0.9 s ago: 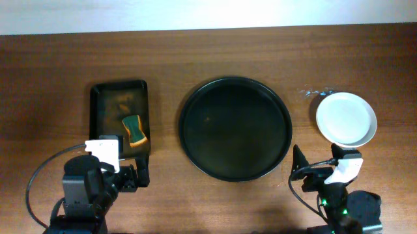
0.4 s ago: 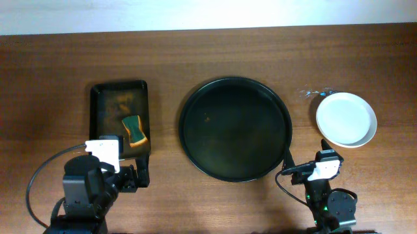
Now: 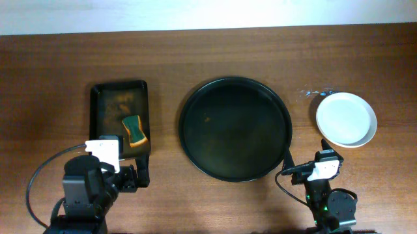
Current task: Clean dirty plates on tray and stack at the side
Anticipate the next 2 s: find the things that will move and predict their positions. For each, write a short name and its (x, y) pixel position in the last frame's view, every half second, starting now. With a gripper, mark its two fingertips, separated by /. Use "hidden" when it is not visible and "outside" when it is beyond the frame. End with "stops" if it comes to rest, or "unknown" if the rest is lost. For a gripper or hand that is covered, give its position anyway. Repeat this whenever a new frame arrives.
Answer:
robot's left gripper: (111, 156)/(147, 155) (109, 158)/(146, 158) (105, 142)/(142, 143) (115, 148)/(150, 151) (115, 148)/(150, 151)

